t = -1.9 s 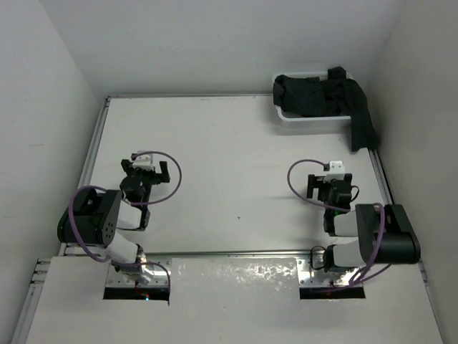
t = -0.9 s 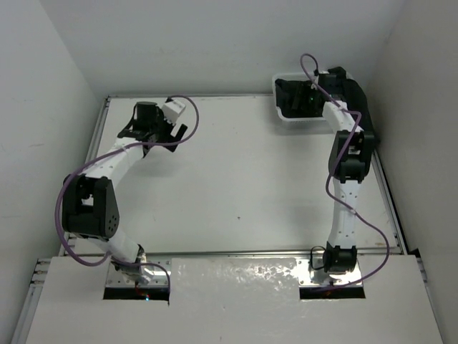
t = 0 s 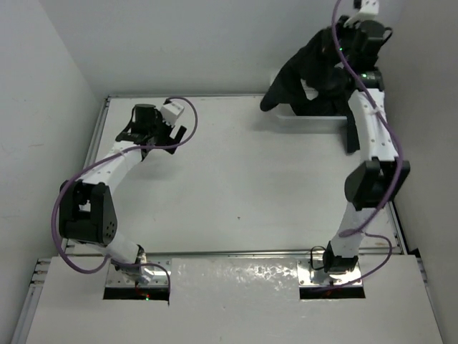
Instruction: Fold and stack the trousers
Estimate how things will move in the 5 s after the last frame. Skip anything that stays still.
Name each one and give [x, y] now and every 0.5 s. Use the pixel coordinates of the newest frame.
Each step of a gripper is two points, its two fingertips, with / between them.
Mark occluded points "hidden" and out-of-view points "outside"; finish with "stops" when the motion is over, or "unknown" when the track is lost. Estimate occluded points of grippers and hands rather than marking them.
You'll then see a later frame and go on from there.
black trousers: [320, 82] [324, 61] [231, 144] [215, 184] [214, 188] [213, 186] [205, 171] [236, 141] [235, 164] [238, 181] [239, 183]
robot's left gripper: [155, 129]/[176, 142] [156, 116]/[179, 125] [108, 81]/[132, 81] [173, 147]/[184, 161] [187, 210]/[186, 234] [198, 218]/[199, 239] [152, 169]/[152, 170] [95, 98]/[96, 99] [102, 110]/[103, 111] [103, 190]/[114, 208] [53, 204]/[73, 201]
robot's right gripper: [324, 30]/[324, 30] outside outside [207, 120]/[226, 113] [226, 110]/[244, 110] [220, 131]/[228, 134] [246, 117]/[246, 117] [301, 107]/[301, 107] [298, 122]/[298, 122] [325, 197]/[341, 209] [317, 211]/[330, 224]

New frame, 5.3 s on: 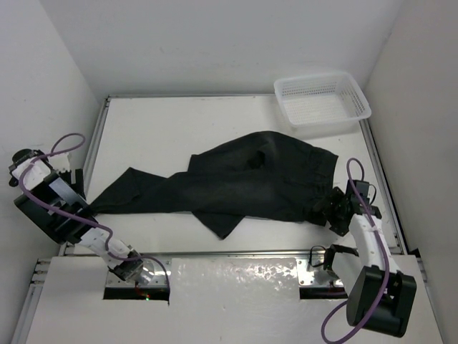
black trousers: [239, 183] [238, 182] [234, 180] [237, 186] [247, 202] [250, 207] [250, 207] [251, 200] [254, 182] [252, 187] [252, 189]
robot's left gripper: [64, 204]/[85, 201] [78, 203]/[96, 215] [91, 203]/[91, 203] [75, 200]/[75, 200] [82, 229]/[85, 228] [73, 166]/[91, 172] [194, 162]/[206, 170] [205, 173]/[205, 173] [216, 114]/[216, 114] [221, 200]/[219, 213] [230, 120]/[241, 131]
robot's right gripper: [314, 210]/[329, 225] [313, 204]/[324, 218] [325, 212]/[325, 212] [344, 198]/[344, 198] [377, 192]/[377, 192] [371, 181]/[387, 196] [328, 172]/[344, 179] [323, 194]/[336, 201] [321, 189]/[332, 196] stops

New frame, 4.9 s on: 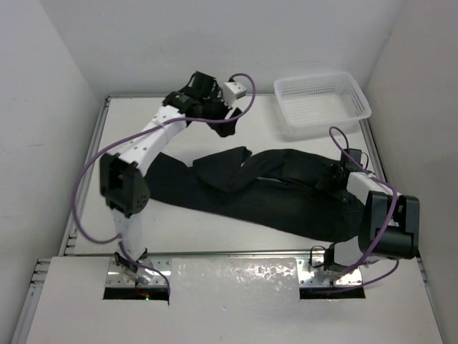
black trousers: [252, 189] [252, 189] [251, 185] [249, 176] [249, 180] [250, 182] [248, 181] [248, 181] [248, 181] [245, 177] [239, 177]
robot's left gripper: [224, 121]/[235, 133] [234, 149]/[245, 159] [223, 136]/[223, 136] [160, 81]/[160, 81] [170, 101]/[170, 101] [227, 136]/[236, 143] [181, 78]/[196, 83] [172, 120]/[188, 119] [190, 138]/[190, 138] [143, 96]/[143, 96] [141, 140]/[141, 140]
robot's right gripper: [318, 189]/[332, 196] [323, 183]/[341, 191] [331, 188]/[348, 198] [331, 186]/[348, 196] [331, 185]/[348, 194] [331, 184]/[348, 194] [331, 184]/[348, 194] [331, 185]/[348, 194] [331, 184]/[349, 193] [333, 181]/[351, 189] [332, 179]/[349, 187]

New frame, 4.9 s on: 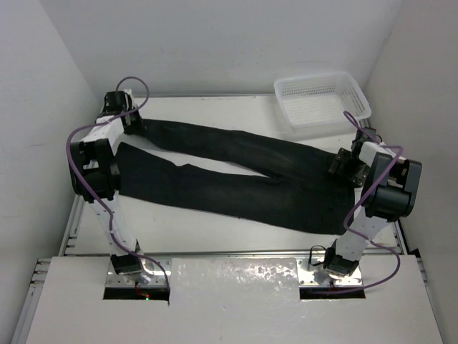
black trousers: [240, 176] [236, 178] [233, 178] [233, 178] [233, 178] [233, 179] [232, 185] stops
robot's left gripper: [142, 130]/[142, 130] [129, 160]/[133, 158] [88, 158]/[95, 155] [79, 173]/[93, 169] [87, 205]/[102, 200] [102, 199]/[102, 199] [97, 226]/[97, 226] [67, 189]/[80, 188] [100, 126]/[115, 124] [119, 130]/[134, 127] [130, 130]/[141, 127]
robot's right gripper: [332, 178]/[349, 187] [333, 179]/[350, 187] [333, 179]/[351, 186] [348, 167]/[370, 179] [333, 217]/[352, 235] [337, 223]/[342, 228] [347, 223]/[348, 224] [358, 196]/[374, 213] [356, 150]/[372, 163] [345, 161]/[361, 172] [344, 160]/[357, 170]

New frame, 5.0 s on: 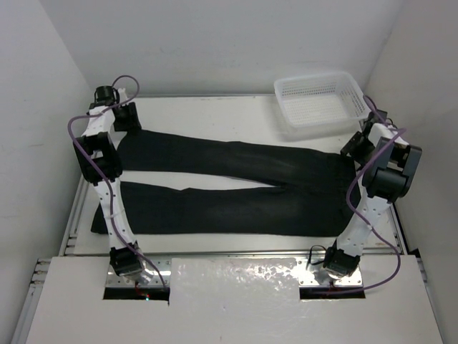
black trousers: [232, 188] [231, 186] [229, 201] [226, 209] [225, 202] [225, 220] stops
robot's left gripper: [131, 130]/[140, 128] [131, 125]/[131, 125] [97, 141]/[97, 141] [93, 179]/[93, 179] [88, 152]/[89, 152] [91, 216]/[92, 216] [85, 233]/[91, 235] [49, 204]/[56, 207] [87, 206]/[97, 208] [90, 216]/[96, 217] [90, 205]/[90, 205]
robot's right gripper: [344, 160]/[356, 169] [344, 160]/[344, 160] [354, 168]/[354, 168] [352, 182]/[352, 182] [352, 177]/[352, 177] [347, 218]/[347, 218] [348, 221]/[357, 238] [371, 187]/[379, 196] [329, 211]/[331, 213] [327, 213]/[329, 215] [325, 215]/[327, 217]

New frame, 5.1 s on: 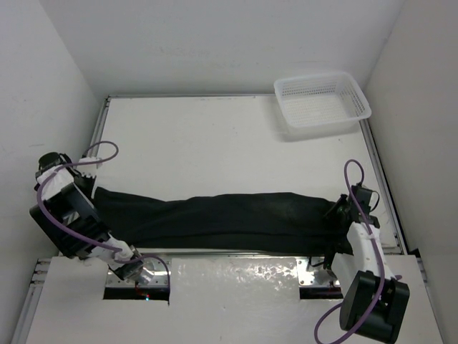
black trousers: [225, 223] [224, 222] [225, 222] [225, 222] [233, 185] [234, 172] [234, 171] [234, 170] [235, 174] [236, 179] [237, 184]
robot's left gripper: [90, 204]/[90, 204] [87, 192]/[87, 192] [76, 192]/[93, 193] [110, 218]/[121, 222] [120, 177]/[131, 180] [115, 172]/[128, 174] [111, 179]/[125, 181] stops
robot's right gripper: [325, 215]/[327, 217] [324, 214]/[327, 216] [334, 199]/[347, 209] [325, 224]/[330, 228] [326, 190]/[332, 194] [342, 158]/[351, 165] [335, 175]/[344, 184] [341, 178]/[341, 178] [353, 165]/[353, 165] [350, 197]/[350, 197] [350, 206]/[359, 216]

